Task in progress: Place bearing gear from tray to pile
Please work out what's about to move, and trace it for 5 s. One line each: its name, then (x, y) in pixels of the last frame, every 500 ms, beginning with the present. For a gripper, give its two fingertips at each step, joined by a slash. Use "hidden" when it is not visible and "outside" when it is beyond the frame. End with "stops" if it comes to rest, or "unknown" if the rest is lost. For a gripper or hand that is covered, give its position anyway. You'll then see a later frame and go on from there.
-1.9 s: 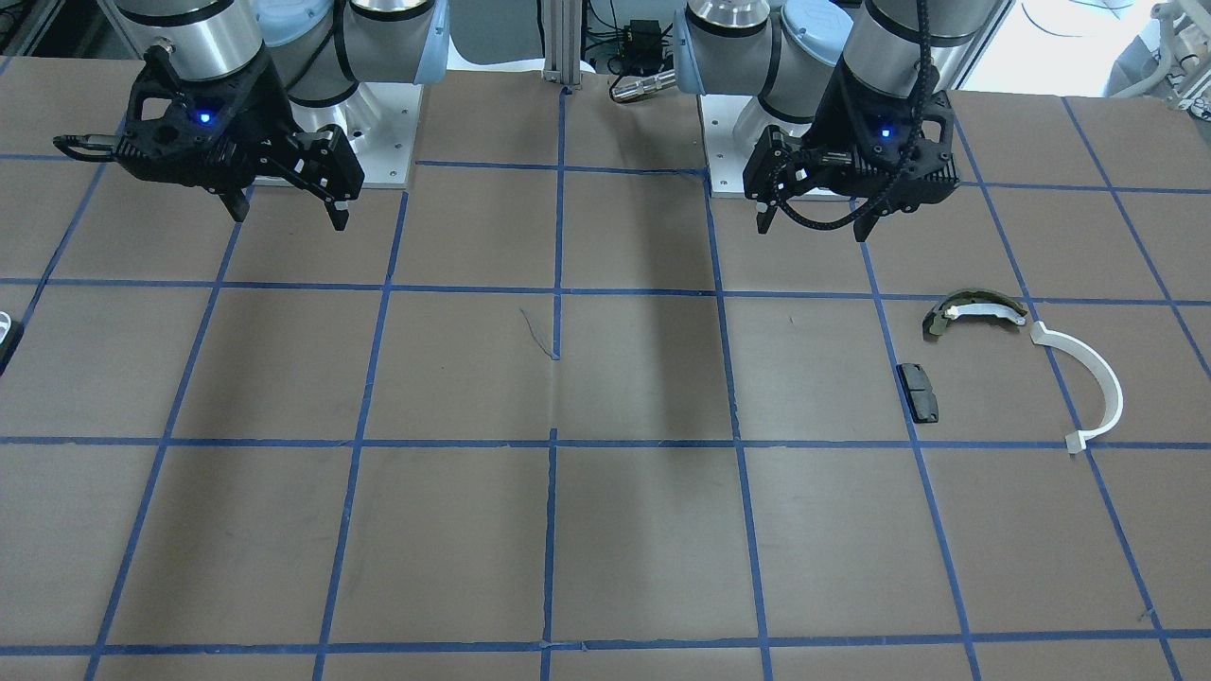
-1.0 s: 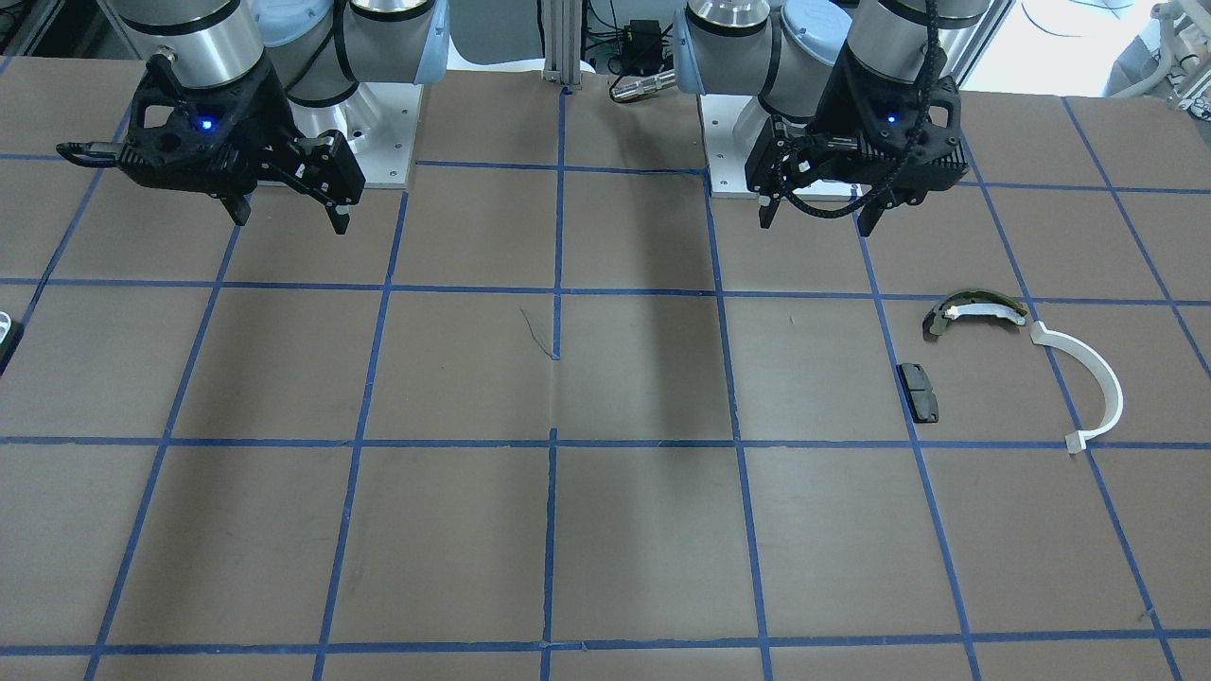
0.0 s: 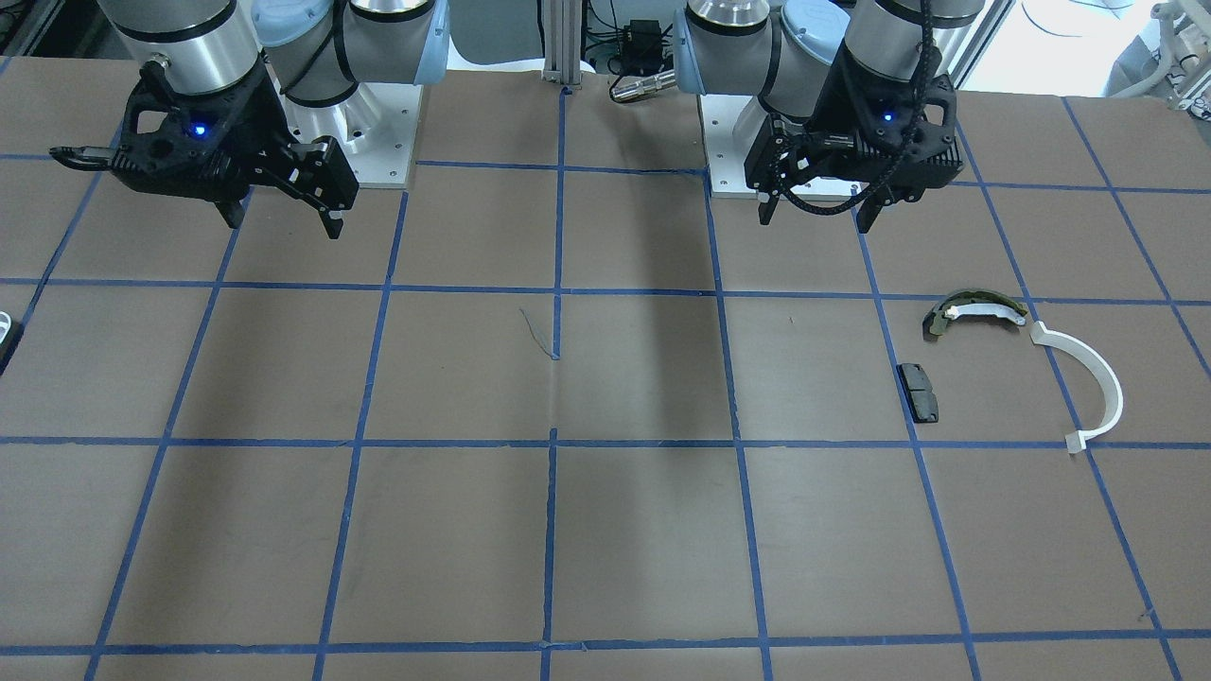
robot's right gripper: (335, 234)/(243, 223) (269, 265)/(181, 246) (142, 304)/(58, 276) (31, 340)/outside outside outside outside outside outside outside outside

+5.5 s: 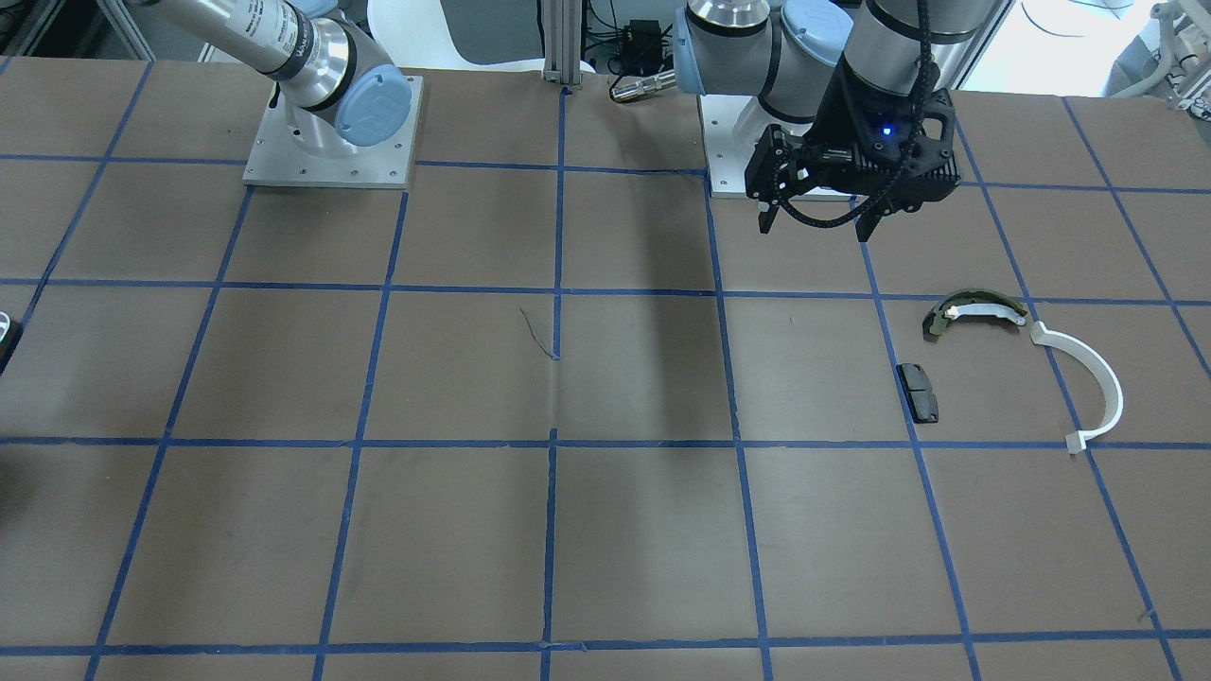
robot's left gripper: (855, 236)/(767, 228) (855, 236)/(767, 228) (855, 236)/(767, 228) (855, 237)/(767, 228) (855, 236)/(767, 228) (855, 237)/(767, 229) (855, 237)/(767, 229) (852, 238)/(765, 230) (815, 315)/(736, 313) (707, 372)/(637, 374) (643, 394)/(577, 395)
robot's right gripper: outside outside (10, 437)/outside (218, 451)/(199, 445) (447, 436)/(429, 430) (565, 399)/(548, 395) (585, 388)/(568, 384) (611, 388)/(564, 378) (543, 420)/(470, 413) (321, 430)/(234, 450) (130, 404)/(42, 456)

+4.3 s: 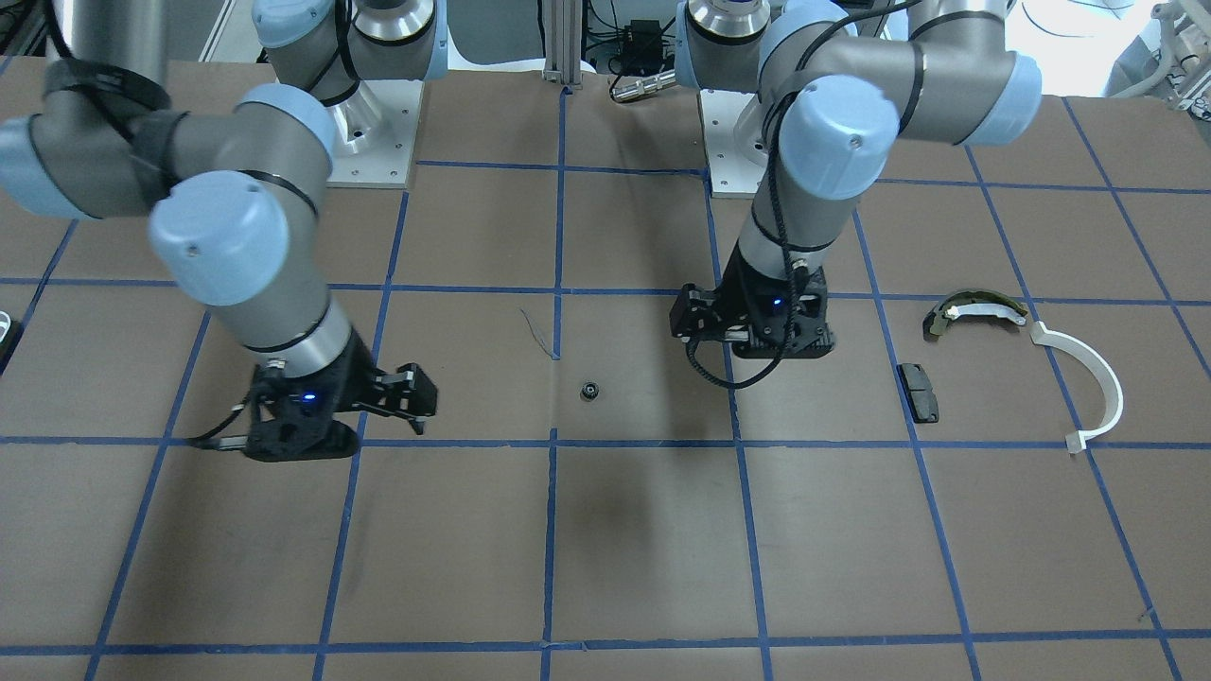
small black bearing gear: (590, 392) hidden hidden hidden hidden hidden hidden hidden (971, 405) stops
robot's left gripper: (764, 349)/(690, 350) (664, 389)/(596, 391) (634, 395)/(571, 396) (609, 393)/(571, 392) (604, 396)/(586, 396) (736, 419)/(718, 421) (906, 413)/(889, 414) (989, 407)/(973, 406) (1011, 403)/(967, 401) (998, 378)/(927, 382) (937, 348)/(850, 352)
robot's right gripper: (434, 432)/(353, 434) (207, 420)/(117, 458) (59, 386)/outside outside outside outside outside outside outside outside outside

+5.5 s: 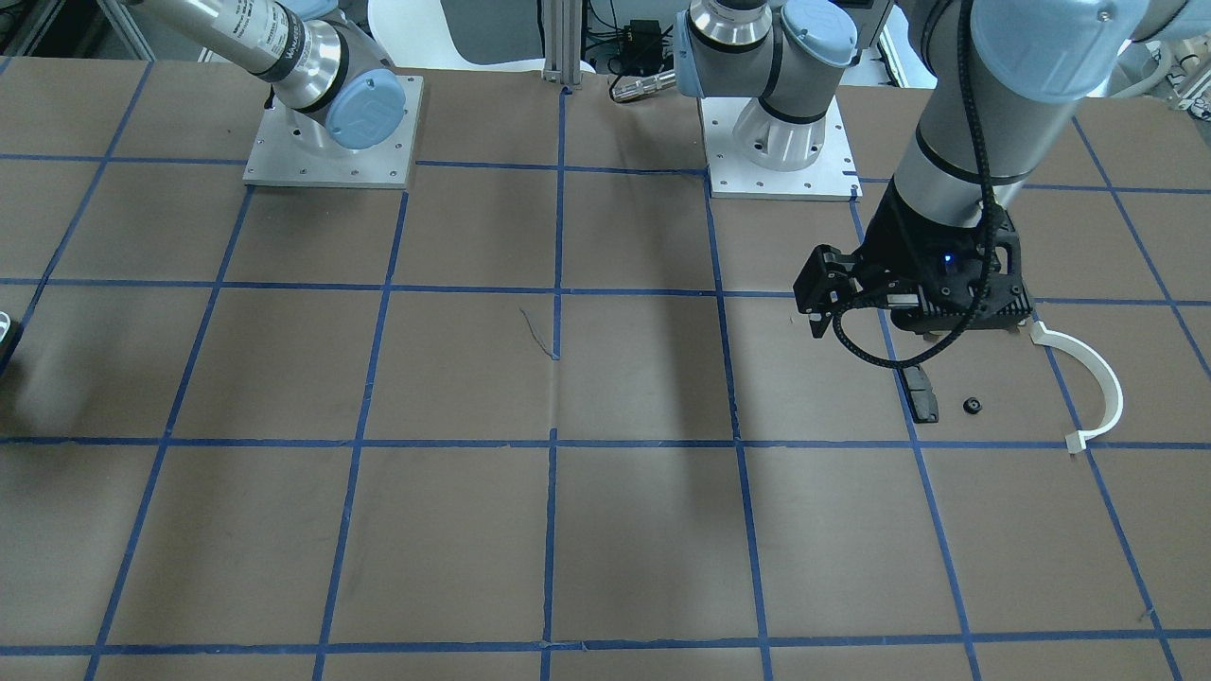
robot's left gripper: (911, 327)/(820, 330) (901, 323)/(810, 326) (887, 322)/(798, 324) (887, 321)/(798, 324) (887, 321)/(798, 324) (888, 322)/(799, 324) (896, 320)/(807, 323) (896, 320)/(807, 322) (894, 322)/(805, 325) (884, 330)/(796, 332) (794, 344)/(712, 349)
robot's right gripper: outside outside outside outside (100, 391)/(88, 410) (291, 422)/(279, 440) (465, 420)/(451, 435) (558, 392)/(544, 404) (602, 365)/(589, 376) (618, 368)/(586, 396) (545, 386)/(480, 423)

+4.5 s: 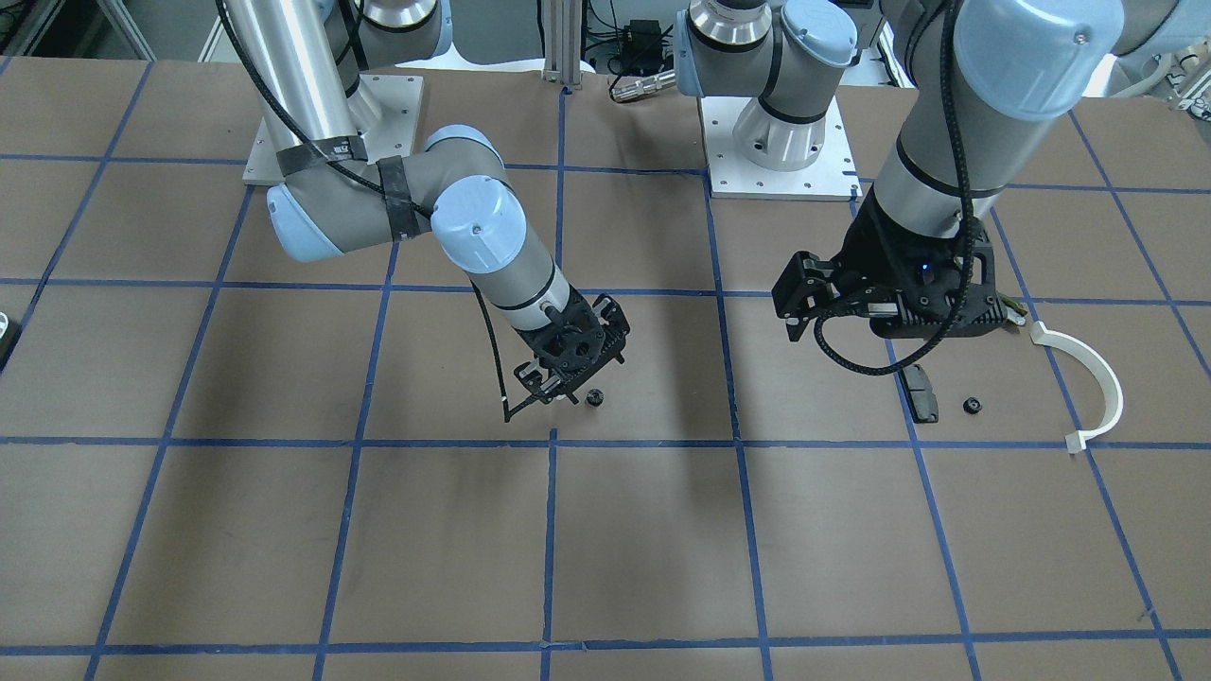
robot's left gripper: (883, 330)/(795, 333) (786, 346)/(704, 352) (678, 392)/(606, 397) (645, 403)/(580, 410) (628, 398)/(569, 403) (607, 402)/(586, 403) (667, 406)/(649, 406) (888, 421)/(869, 422) (1024, 409)/(1006, 407) (1020, 405)/(1003, 404) (1012, 410)/(997, 409)
robot's right gripper: (618, 368)/(583, 398) (534, 388)/(469, 423) (376, 361)/(292, 376) (323, 294)/(227, 299) (318, 283)/(220, 288) (306, 276)/(206, 279) (287, 254)/(183, 247) (300, 238)/(199, 231) (312, 231)/(214, 225) (319, 226)/(224, 217) (352, 213)/(259, 205)

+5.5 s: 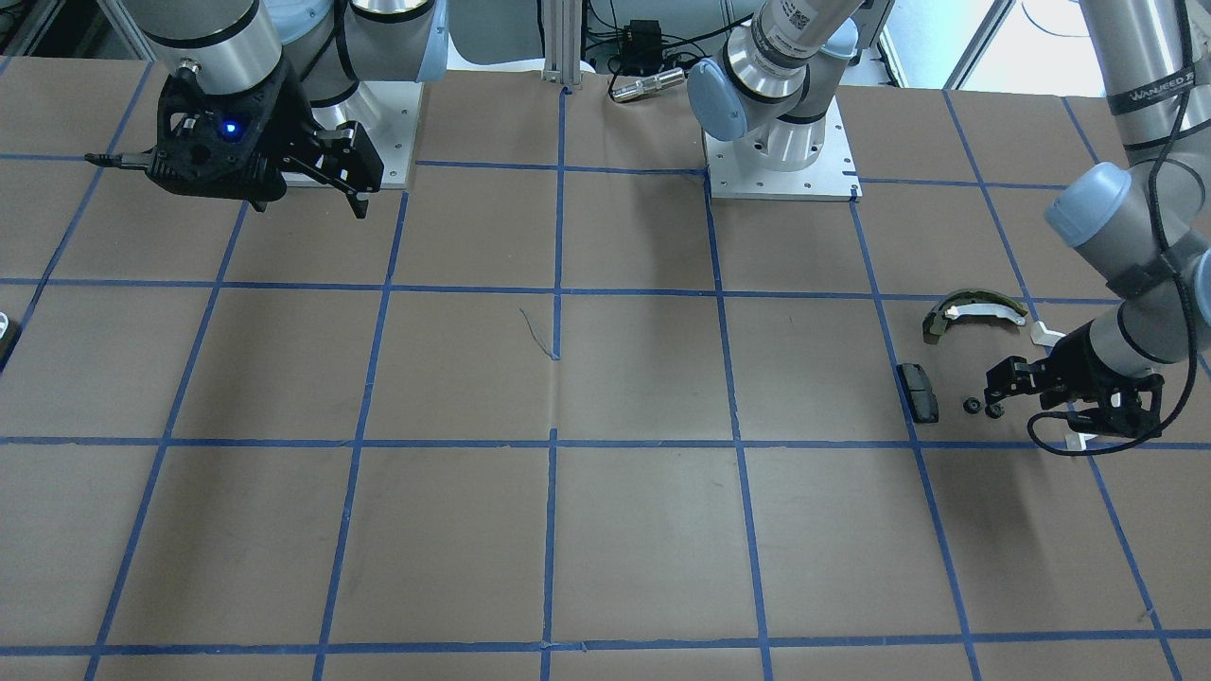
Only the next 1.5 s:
robot's left gripper: (1035, 403)/(988, 399) (1025, 346)/(950, 343) (929, 290)/(844, 291) (871, 277)/(785, 279)

